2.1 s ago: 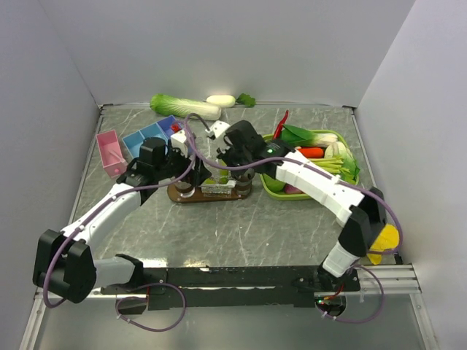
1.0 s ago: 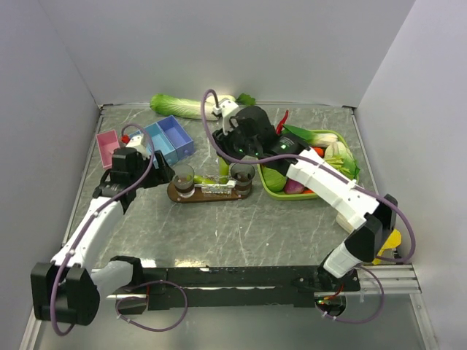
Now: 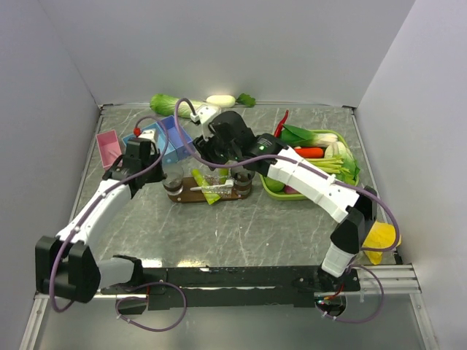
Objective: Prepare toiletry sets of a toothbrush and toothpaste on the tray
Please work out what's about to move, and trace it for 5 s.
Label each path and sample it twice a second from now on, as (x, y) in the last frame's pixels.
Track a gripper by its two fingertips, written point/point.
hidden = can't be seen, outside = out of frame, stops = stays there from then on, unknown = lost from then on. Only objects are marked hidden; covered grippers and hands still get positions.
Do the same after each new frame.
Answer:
green toothpaste tube: (205, 187) (205, 187) (205, 187) (205, 187) (206, 187) (208, 188) (208, 188) (207, 187) (203, 183) (196, 179) (196, 165)
clear glass cup: (172, 179) (141, 172) (140, 170) (143, 170) (144, 170) (145, 170) (145, 170) (145, 170) (147, 170) (149, 171) (159, 174)
robot's left gripper: (162, 173)/(162, 173) (129, 170)/(129, 170) (126, 169)/(126, 169) (129, 168)/(129, 168) (130, 168)/(130, 168) (131, 168)/(131, 168) (131, 168)/(131, 168) (131, 168)/(131, 168) (131, 168)/(131, 168) (134, 169)/(134, 169) (143, 171)/(143, 171)
robot's right gripper: (202, 160)/(212, 151) (178, 165)/(188, 154) (183, 176)/(195, 166) (185, 175)/(195, 166) (185, 176)/(195, 168) (188, 177)/(194, 172) (180, 186)/(185, 180) (184, 189)/(192, 179) (188, 185)/(192, 180) (179, 178)/(183, 172) (173, 150)/(179, 146)

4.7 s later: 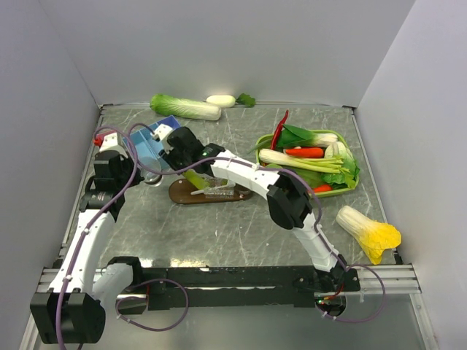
green toothpaste tube: (193, 176) (199, 154) (206, 152) (214, 162) (219, 168) (220, 173) (220, 175) (214, 174) (207, 182) (206, 190) (205, 193)
clear glass cup: (150, 171) (167, 177) (175, 180) (177, 182) (177, 182) (177, 182) (177, 182) (177, 182) (177, 182) hidden hidden
robot's left gripper: (138, 169)/(138, 169) (151, 174)/(151, 174) (166, 178)/(166, 178) (159, 171)/(172, 167) (149, 148)/(173, 147) (203, 164)/(218, 174) (214, 170)/(222, 172) (220, 171)/(221, 171) (211, 184)/(213, 183) (210, 197)/(211, 195) (210, 196)/(211, 195)
robot's right gripper: (172, 166)/(177, 161) (184, 135)/(190, 131) (199, 129)/(206, 125) (206, 141)/(213, 137) (207, 147)/(213, 143) (208, 150)/(214, 146) (208, 152)/(214, 148) (209, 152)/(218, 146) (217, 203)/(227, 186) (211, 221)/(219, 206) (204, 225)/(211, 212)

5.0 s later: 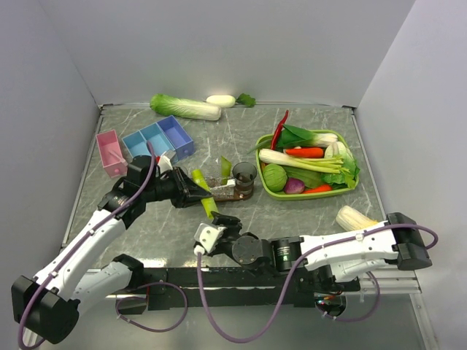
green toothpaste tube: (205, 193) (205, 193) (205, 193) (218, 190) (225, 199) (222, 218) (219, 223) (216, 223) (215, 217) (214, 211) (218, 192)
robot's left gripper: (210, 196)/(211, 195) (210, 195)/(211, 194) (206, 196)/(211, 189) (180, 180)/(196, 170) (207, 184)/(218, 201) (224, 214)/(223, 229) (226, 224)/(225, 229) (225, 224)/(225, 226) (224, 211)/(224, 214) (223, 209)/(223, 211) (200, 175)/(213, 189)
robot's right gripper: (204, 225)/(211, 212) (209, 212)/(215, 203) (214, 203)/(214, 203) (238, 192)/(238, 192) (239, 211)/(239, 211) (233, 216)/(233, 216) (231, 219)/(231, 219) (230, 212)/(234, 204) (228, 205)/(232, 196) (227, 201)/(227, 200) (235, 186)/(235, 186)

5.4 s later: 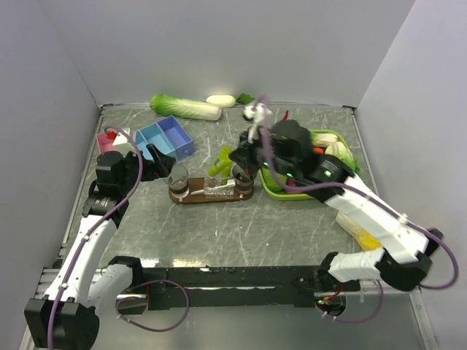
green toothpaste tube: (220, 160) (212, 160) (212, 158) (212, 159) (212, 161) (212, 164) (212, 169) stops
robot's left gripper: (153, 161)/(174, 158) (151, 166)/(173, 165) (153, 168)/(175, 167) (154, 169)/(176, 168) stops
robot's right gripper: (229, 155)/(229, 155) (213, 152)/(213, 152) (212, 152)/(212, 152) (213, 151)/(213, 151) (212, 152)/(212, 152) (211, 156)/(211, 156) (211, 161)/(211, 161) stops

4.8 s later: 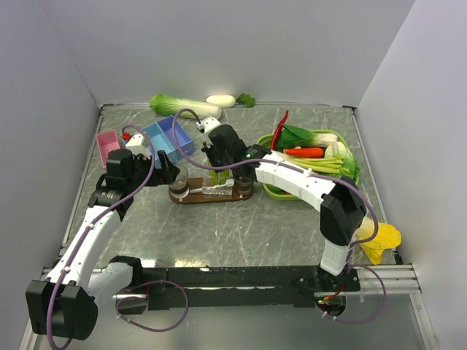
robot's right gripper: (213, 161)/(213, 161) (210, 162)/(210, 162) (206, 167)/(215, 160) (210, 174)/(220, 164) (224, 188)/(230, 181) (223, 188)/(231, 177) (223, 186)/(230, 175) (223, 187)/(229, 177) stops

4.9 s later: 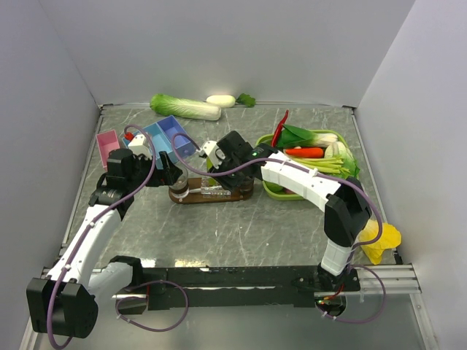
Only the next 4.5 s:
white toothbrush: (211, 187) (212, 187) (214, 185) (214, 185) (216, 186) (221, 186) (227, 188) (234, 191) (237, 195) (235, 199)
robot's right gripper: (224, 188)/(229, 180) (225, 186)/(229, 181) (226, 187)/(228, 182) (226, 187)/(228, 182) (227, 187)/(230, 183) (232, 187)/(234, 183) (239, 192)/(242, 188) (247, 197)/(250, 193) (253, 202)/(256, 197) (258, 202)/(262, 197)

